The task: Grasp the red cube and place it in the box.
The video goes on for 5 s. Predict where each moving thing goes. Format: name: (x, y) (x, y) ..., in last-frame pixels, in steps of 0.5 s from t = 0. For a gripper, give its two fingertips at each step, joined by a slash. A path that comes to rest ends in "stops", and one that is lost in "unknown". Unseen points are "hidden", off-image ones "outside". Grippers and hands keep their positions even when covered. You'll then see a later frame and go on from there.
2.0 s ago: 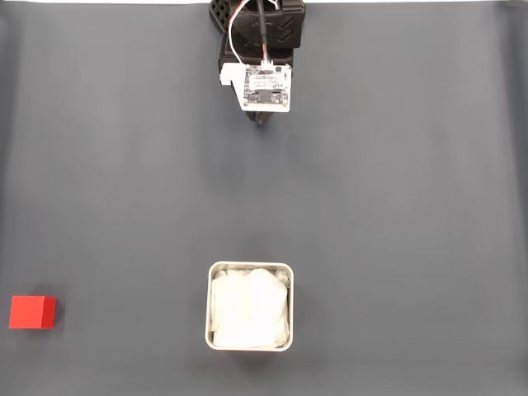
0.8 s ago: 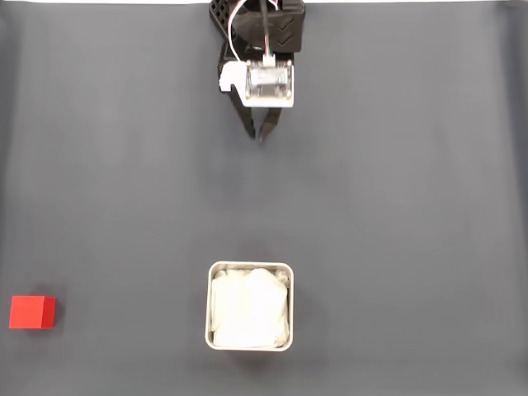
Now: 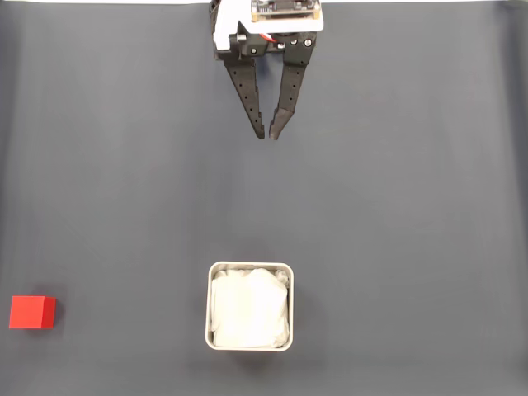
black robot gripper: (262, 139)/(273, 139) (238, 149)/(249, 152) (186, 167)/(196, 173) (142, 192)/(152, 201) (108, 219)/(122, 232) (68, 235)/(99, 260) (42, 244)/(92, 281) (30, 255)/(92, 298) (19, 272)/(86, 316) (13, 282)/(80, 327) (9, 287)/(75, 333)

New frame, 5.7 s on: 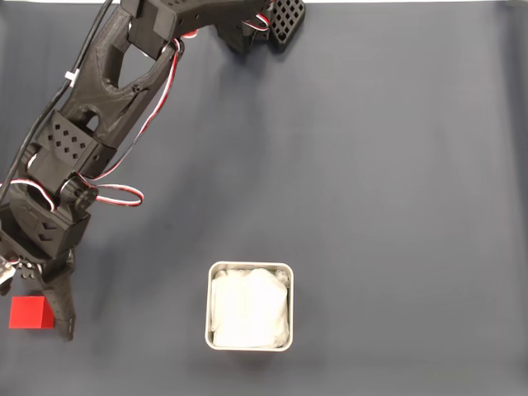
red cube: (32, 312) (32, 312) (33, 313) (37, 317) (40, 320) (39, 321) (38, 320) (42, 320) (61, 321) (100, 317) (148, 303)
black robot gripper: (3, 295)/(68, 341) (7, 301)/(71, 347) (11, 306)/(73, 351) (16, 307)/(75, 351) (21, 308)/(76, 351) (22, 309)/(63, 345) (22, 309)/(54, 340) (26, 311)/(59, 340) (44, 316)/(80, 342) (81, 314)/(122, 336) (128, 302)/(170, 319)

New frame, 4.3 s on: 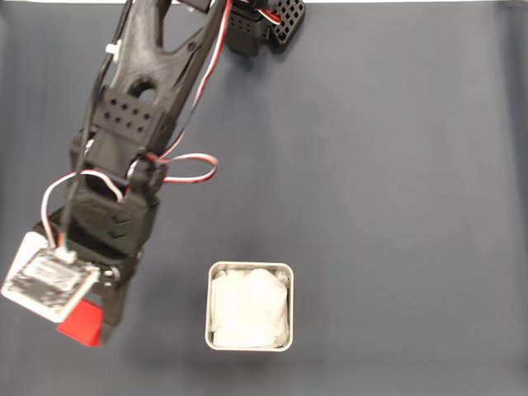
red cube: (82, 323) (128, 309) (179, 295) (226, 285) (255, 288) (256, 299) (256, 298) (250, 300) (260, 321) (253, 319) (250, 318)
black robot gripper: (64, 319)/(103, 342) (109, 306)/(150, 326) (157, 297)/(201, 310) (205, 289)/(251, 299) (232, 293)/(279, 299) (235, 303)/(281, 309) (234, 303)/(279, 309) (229, 305)/(273, 311) (222, 307)/(317, 301) (220, 307)/(322, 297) (219, 307)/(301, 305)

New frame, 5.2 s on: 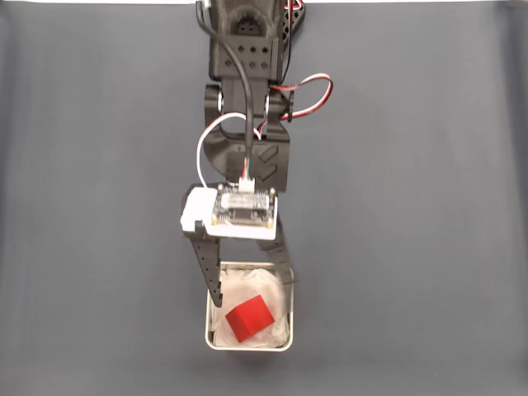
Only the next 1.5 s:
black robot gripper: (219, 307)/(286, 311) (247, 223)/(258, 224) (255, 149)/(265, 151) (250, 120)/(257, 123)

